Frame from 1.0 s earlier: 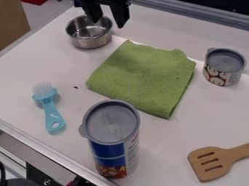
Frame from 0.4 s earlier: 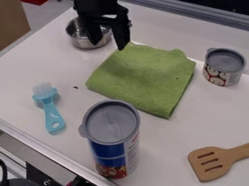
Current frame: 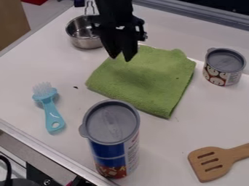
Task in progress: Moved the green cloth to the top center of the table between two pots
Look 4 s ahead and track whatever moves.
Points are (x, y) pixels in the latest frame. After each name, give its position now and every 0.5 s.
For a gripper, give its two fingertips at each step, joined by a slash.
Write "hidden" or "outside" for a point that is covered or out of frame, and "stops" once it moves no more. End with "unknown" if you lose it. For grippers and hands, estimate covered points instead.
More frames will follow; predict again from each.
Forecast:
green cloth: (142, 77) (142, 77) (145, 73) (154, 63) (160, 53) (164, 45) stops
black robot gripper: (114, 58)/(128, 61) (133, 72)/(138, 73) (136, 72)/(140, 73) (145, 61)/(148, 62) (151, 51)/(154, 52) (155, 43)/(159, 44) (151, 35)/(162, 36) (141, 16)/(166, 19) (133, 17)/(162, 21)

